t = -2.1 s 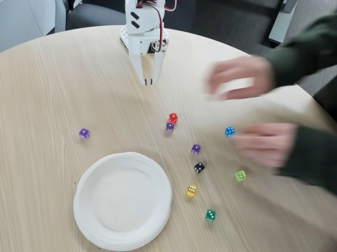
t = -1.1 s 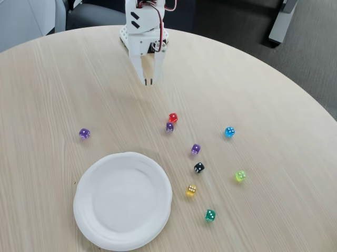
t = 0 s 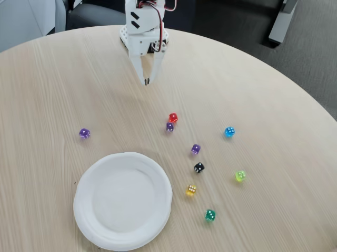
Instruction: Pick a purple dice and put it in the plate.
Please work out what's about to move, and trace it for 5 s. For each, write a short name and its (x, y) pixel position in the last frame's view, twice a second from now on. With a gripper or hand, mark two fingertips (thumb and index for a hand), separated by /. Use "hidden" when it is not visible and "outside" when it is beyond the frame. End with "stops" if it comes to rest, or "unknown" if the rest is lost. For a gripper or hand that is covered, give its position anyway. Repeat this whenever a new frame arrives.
purple die: (170, 127) (170, 127) (170, 127) (176, 127) (185, 127) (193, 127) stops
red die: (173, 118) (173, 118) (173, 118) (174, 118) (175, 118) (177, 118) (180, 118) (181, 119) (181, 119) (181, 119) hidden
gripper: (145, 85)/(146, 85) (146, 83)/(147, 83) (148, 96)/(154, 98) (149, 121)/(158, 126) (150, 121)/(162, 129) (167, 119)/(182, 127) (178, 117)/(193, 124) (192, 128)/(210, 134) (195, 132)/(214, 139) (189, 135)/(206, 142) (186, 136)/(202, 143)

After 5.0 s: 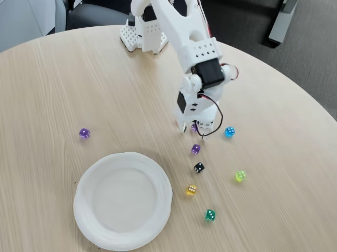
gripper: (186, 136)/(203, 143) (173, 139)/(188, 148) (175, 138)/(190, 147) (195, 132)/(211, 139) (195, 132)/(208, 138) (195, 132)/(203, 135) (195, 132)/(202, 135) (194, 132)/(205, 137) (195, 132)/(207, 135) (195, 133)/(206, 134) (189, 135)/(202, 135)

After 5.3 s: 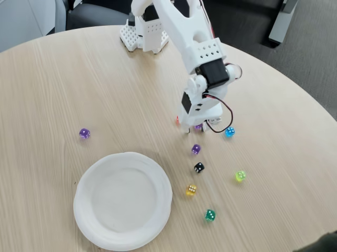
gripper: (185, 136)/(197, 137) (182, 131)/(194, 132) (182, 130)/(194, 132) (182, 130)/(194, 133) (180, 127)/(193, 130) (180, 126)/(193, 129) (200, 118)/(213, 121) (197, 119)/(210, 122) (186, 124)/(199, 127) (186, 124)/(199, 127) (194, 120)/(207, 123)

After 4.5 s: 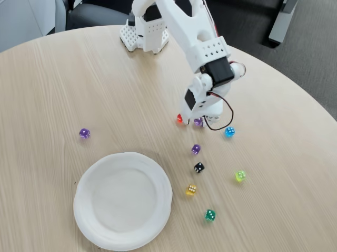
purple die: (199, 121) (201, 121) (201, 120) (200, 119) (191, 111) (182, 104) (169, 104) (162, 124) (141, 139) (126, 147) (114, 156)
human hand on the right: outside outside outside outside outside outside outside (309, 246)/(290, 250) (301, 229)/(285, 240) (294, 218)/(278, 227) (287, 210)/(271, 218)
gripper: (186, 124)/(199, 127) (194, 120)/(207, 123) (196, 120)/(207, 122) (196, 119)/(200, 120) (205, 117)/(209, 118) (197, 109)/(202, 109) (164, 105)/(168, 106) (163, 130)/(168, 130) (130, 141)/(135, 143) (114, 149)/(118, 150) (110, 160)/(115, 161)

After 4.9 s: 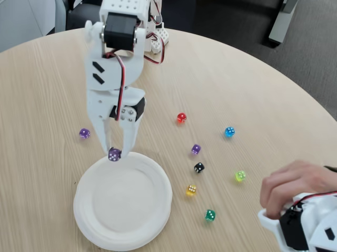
purple die: (114, 154) (115, 160) (122, 176) (141, 211) (144, 218) stops
human hand on the right: (289, 209)/(273, 217) (280, 212)/(263, 222) (276, 216)/(259, 226) (283, 216)/(267, 228) outside outside outside outside outside outside outside
gripper: (111, 157)/(116, 158) (111, 165)/(115, 167) (112, 169)/(119, 171) (113, 167)/(113, 167) (155, 93)/(155, 93) (150, 75)/(150, 75) (149, 82)/(149, 82) stops

